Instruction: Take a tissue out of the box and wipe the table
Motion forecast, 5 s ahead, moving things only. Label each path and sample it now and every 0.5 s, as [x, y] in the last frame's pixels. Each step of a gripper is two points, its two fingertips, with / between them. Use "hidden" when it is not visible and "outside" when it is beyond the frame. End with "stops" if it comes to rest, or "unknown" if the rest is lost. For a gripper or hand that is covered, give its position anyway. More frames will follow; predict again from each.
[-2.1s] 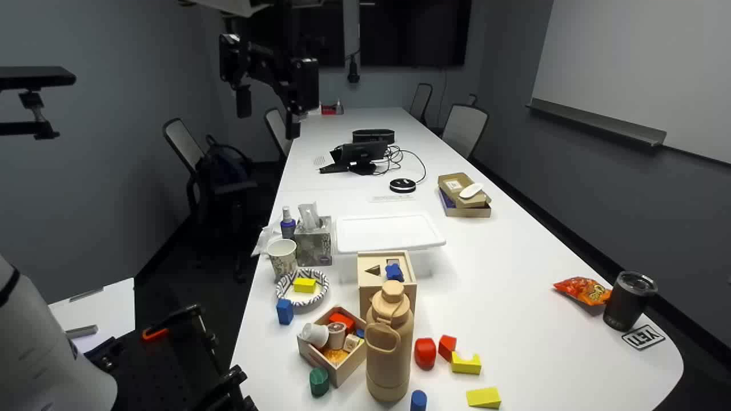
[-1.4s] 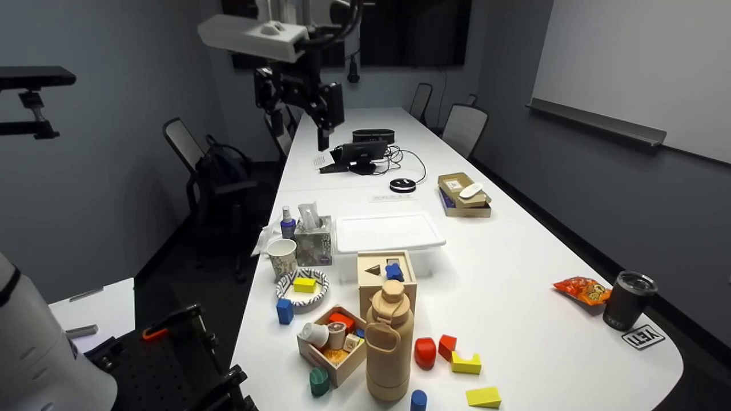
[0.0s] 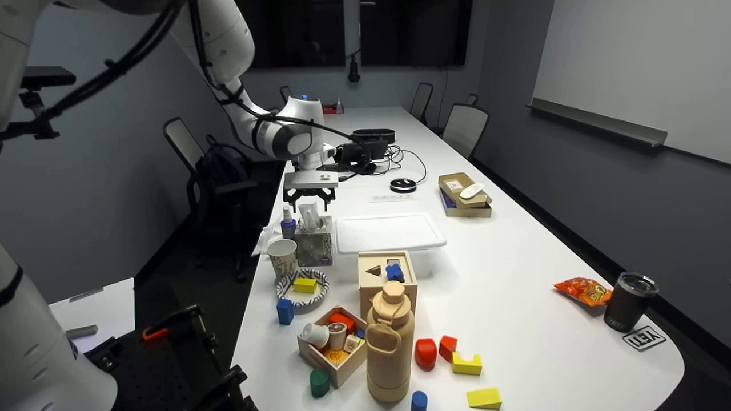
white tissue: [308, 216] [308, 216] [309, 217] [310, 217] [310, 207] [308, 192] [305, 177] [295, 217] [279, 271] [264, 320] [260, 348]
gripper: [325, 209]/[297, 211] [325, 209]/[299, 211] [315, 212]/[304, 213] [309, 215]/[308, 215] [309, 197]/[309, 197] [303, 158]/[303, 158] [307, 134]/[306, 134] [283, 181]/[283, 181] [266, 247]/[265, 247] [263, 286]/[262, 286] [260, 322]/[259, 322]

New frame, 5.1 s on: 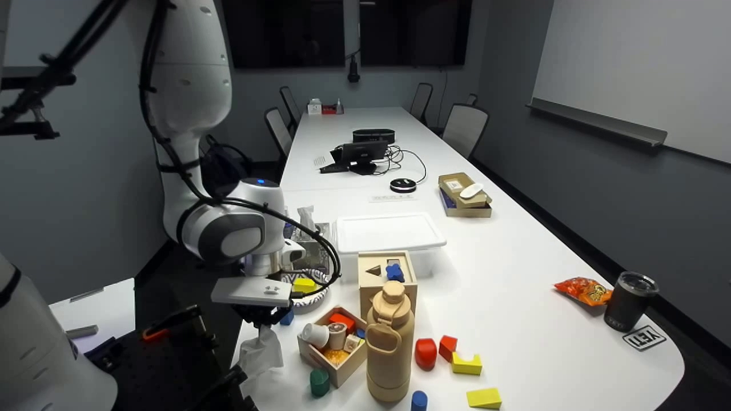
white tissue: [259, 355] [268, 368] [269, 367] [269, 364] [270, 362] [261, 355] [253, 346] [255, 349] [269, 365] [270, 367] [254, 350]
gripper: [265, 334]/[264, 334] [294, 356]/[293, 356] [276, 336]/[275, 335] [276, 335]/[275, 335] [293, 345]/[293, 345] [286, 338]/[286, 339] [266, 323]/[266, 323] [275, 327]/[274, 327] [288, 350]/[288, 350] [287, 349]/[286, 349] [266, 330]/[266, 330]

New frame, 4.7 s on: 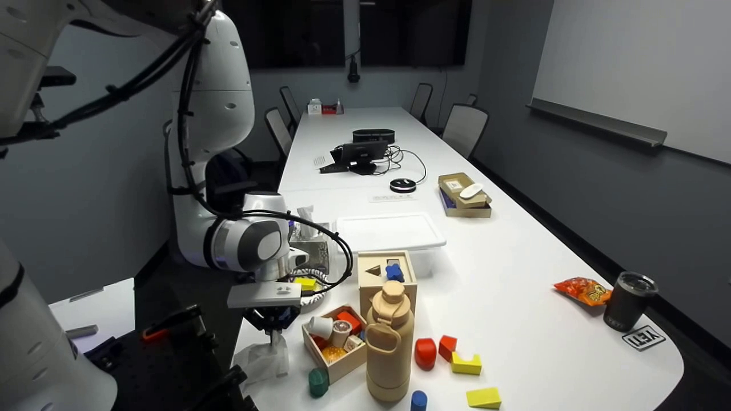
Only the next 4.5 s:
white tissue: [263, 361] [250, 337] [274, 272] [264, 207] [258, 188] [263, 194] [280, 194] [295, 195] [301, 201] [300, 211]
gripper: [277, 341]/[276, 341] [261, 314]/[261, 314] [269, 244]/[268, 244] [258, 174]/[258, 174] [254, 160]/[253, 160] [261, 167]/[261, 167] [274, 173]/[273, 173] [302, 175]/[299, 175] [318, 171]/[302, 176] [328, 158]/[305, 164]

